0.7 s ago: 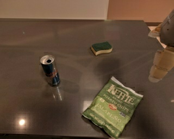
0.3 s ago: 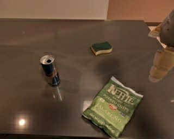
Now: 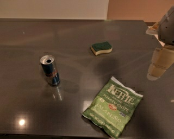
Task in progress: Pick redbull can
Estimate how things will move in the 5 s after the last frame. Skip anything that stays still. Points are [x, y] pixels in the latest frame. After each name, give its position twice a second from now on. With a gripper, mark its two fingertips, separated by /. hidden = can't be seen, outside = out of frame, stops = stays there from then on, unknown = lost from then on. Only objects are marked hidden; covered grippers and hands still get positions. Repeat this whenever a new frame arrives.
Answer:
robot gripper: [147, 32]/[152, 78] [129, 25]/[136, 72] [109, 26]/[117, 71] [87, 30]/[96, 73] [72, 35]/[80, 74] [62, 41]/[71, 76] [54, 46]/[63, 79] [62, 49]/[74, 78] [66, 49]/[79, 77] [65, 48]/[79, 76] [60, 50]/[76, 78]

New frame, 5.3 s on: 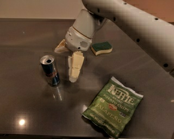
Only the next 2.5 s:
Red Bull can: [51, 71] [50, 71] [50, 71] [50, 70] [50, 69] [52, 57]
robot gripper: [56, 51]/[73, 81] [49, 53]/[65, 81] [44, 56]/[58, 81] [45, 56]/[53, 75] [45, 56]/[49, 70] [47, 43]/[51, 58]

